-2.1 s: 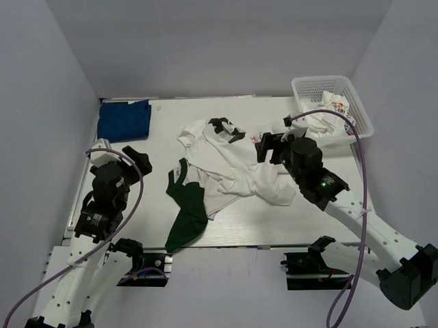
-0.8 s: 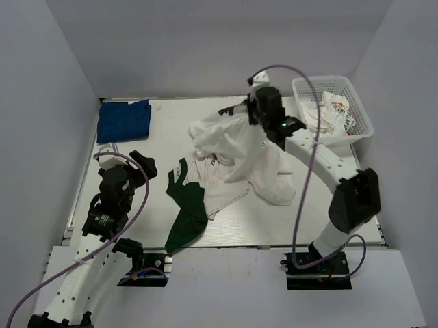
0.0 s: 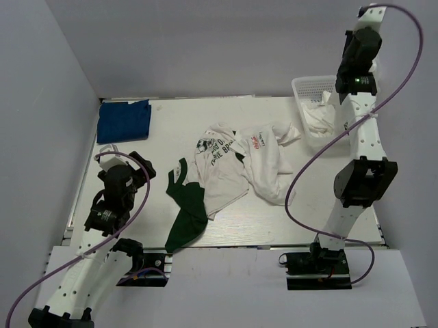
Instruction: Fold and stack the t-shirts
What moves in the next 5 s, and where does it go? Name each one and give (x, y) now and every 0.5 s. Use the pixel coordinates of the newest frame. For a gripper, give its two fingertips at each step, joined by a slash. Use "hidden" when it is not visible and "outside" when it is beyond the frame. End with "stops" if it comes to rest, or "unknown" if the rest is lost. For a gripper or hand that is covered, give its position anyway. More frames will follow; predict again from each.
white t-shirt with black print: (342, 99) (337, 104) (332, 108) (331, 109) hidden hidden hidden hidden hidden hidden hidden
white t-shirt with red logo: (268, 161) (268, 161) (268, 161) (275, 150) (313, 76) (332, 107) (335, 108) stops
green-sleeved Charlie Brown t-shirt: (211, 180) (211, 180) (211, 180) (211, 180) (211, 180) (211, 180) (211, 180) (212, 180) (215, 178) (217, 175) (212, 172)
robot's left gripper: (128, 173)/(148, 162) (128, 174)/(148, 162) (129, 174)/(149, 163) (131, 174)/(151, 162) (130, 175)/(151, 163) (130, 179)/(150, 166) (148, 182)/(167, 171) (160, 185)/(179, 176) (166, 187)/(179, 181) (174, 169)/(174, 169) (121, 117)/(121, 117)
robot's right gripper: (364, 41)/(364, 41) (316, 97)/(337, 99) (268, 134)/(288, 134) (273, 143)/(273, 143) (358, 31)/(358, 31) (352, 80)/(352, 80) (319, 94)/(341, 101) (257, 118)/(276, 116) (240, 149)/(257, 145) (254, 139)/(254, 139) (298, 92)/(298, 92)

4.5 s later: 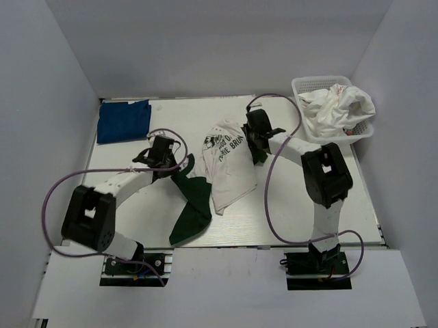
green-sleeved Charlie Brown t-shirt: (218, 176) (212, 172) (207, 168) (210, 164) (229, 166) (219, 187) (226, 209) (226, 210) (226, 203) (228, 174) (229, 171)
robot's left gripper: (174, 169)/(174, 169) (121, 117)/(121, 117) (99, 124)/(99, 124) (78, 131)/(78, 131) (56, 145)/(56, 145) (130, 138)/(130, 138) (129, 154)/(150, 142) (177, 138)/(196, 138) (176, 142)/(194, 141) (164, 131)/(182, 126) (162, 124)/(182, 120)
robot's right gripper: (254, 139)/(254, 139) (298, 92)/(298, 92) (325, 91)/(325, 91) (353, 89)/(353, 89) (434, 59)/(434, 59) (265, 84)/(266, 84) (249, 124)/(269, 120) (257, 172)/(277, 176) (255, 168)/(274, 172) (250, 120)/(266, 123) (247, 118)/(266, 116)

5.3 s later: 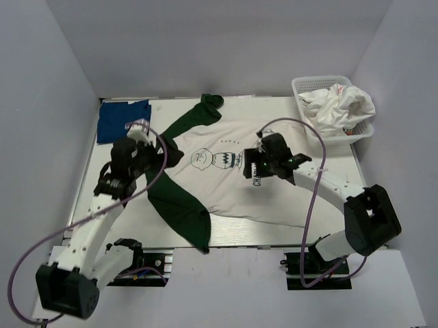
green-sleeved Charlie Brown t-shirt: (229, 171) (229, 171) (229, 171) (230, 171) (230, 172) (230, 173) (230, 173) (230, 171) (224, 156) stops
robot's left gripper: (163, 156)/(182, 153) (176, 196)/(193, 191) (200, 206)/(217, 207) (200, 215)/(200, 215) (170, 244)/(171, 244) (157, 243)/(182, 236) (174, 172)/(197, 169) (173, 144)/(192, 140) (155, 135)/(173, 129) (163, 139)/(181, 134) (169, 197)/(185, 190)
robot's right gripper: (244, 172)/(263, 170) (257, 175)/(276, 179) (260, 174)/(279, 180) (262, 173)/(281, 180) (264, 173)/(282, 180) (266, 172)/(285, 179) (261, 165)/(280, 171) (257, 158)/(276, 162) (249, 144)/(267, 145) (254, 144)/(274, 147) (267, 151)/(285, 158)

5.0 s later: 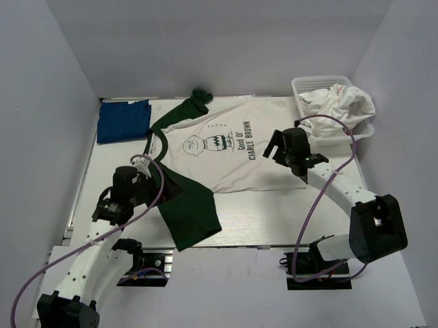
green-sleeved Charlie Brown t-shirt: (222, 155) (222, 155) (222, 155) (222, 153) (223, 156) (224, 161) (225, 153) (225, 144) (223, 139) stops
robot's left gripper: (169, 197)/(185, 191) (171, 242)/(186, 232) (183, 239)/(183, 239) (189, 218)/(189, 218) (190, 224)/(190, 224) (190, 230)/(190, 230) (192, 170)/(192, 170) (176, 137)/(176, 137) (167, 118)/(167, 118) (163, 119)/(182, 115) (166, 151)/(184, 146)
robot's right gripper: (267, 151)/(285, 158) (269, 155)/(288, 164) (278, 157)/(297, 168) (290, 177)/(308, 189) (300, 191)/(300, 191) (300, 202)/(300, 202) (293, 169)/(293, 169) (293, 150)/(293, 150) (295, 137)/(295, 137) (278, 136)/(297, 141) (262, 155)/(281, 159)

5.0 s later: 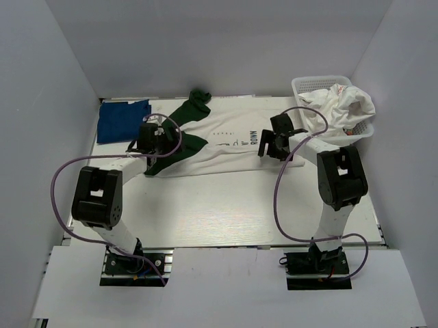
green-sleeved Charlie Brown t-shirt: (223, 139) (227, 164) (226, 177) stops
robot's left gripper: (166, 151)/(184, 146) (163, 190)/(181, 182) (155, 177)/(172, 167) (167, 165)/(186, 160) (177, 174)/(178, 174) (184, 161)/(184, 161) (177, 149)/(198, 153) (175, 140)/(196, 140) (176, 113)/(194, 109) (190, 119)/(190, 119) (181, 118)/(181, 118)
robot's right gripper: (262, 156)/(281, 159) (266, 185)/(286, 190) (230, 168)/(249, 164) (254, 188)/(274, 185) (256, 189)/(277, 186) (255, 191)/(275, 188) (255, 189)/(275, 187) (260, 166)/(281, 169) (269, 143)/(289, 149) (274, 138)/(294, 143) (278, 126)/(297, 132)

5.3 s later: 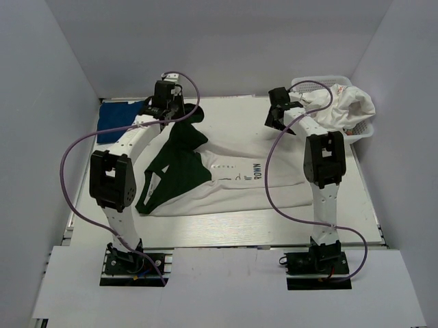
green-sleeved Charlie Brown t-shirt: (226, 176) (226, 177) (226, 177) (226, 178) (226, 180) (226, 185) stops
robot's left gripper: (182, 113)/(182, 113) (184, 127)/(184, 127) (182, 134)/(182, 134) (182, 137)/(182, 137) (177, 151)/(177, 151) (178, 179)/(178, 179) (168, 204)/(186, 195) (169, 188)/(185, 180) (179, 182)/(179, 182) (168, 173)/(177, 168) (171, 173)/(184, 168)
robot's right gripper: (275, 127)/(293, 133) (277, 134)/(293, 140) (286, 139)/(289, 141) (293, 141)/(293, 141) (299, 145)/(299, 145) (299, 149)/(299, 149) (294, 163)/(303, 167) (292, 156)/(309, 165) (289, 158)/(306, 166) (286, 159)/(303, 166) (284, 162)/(301, 168)

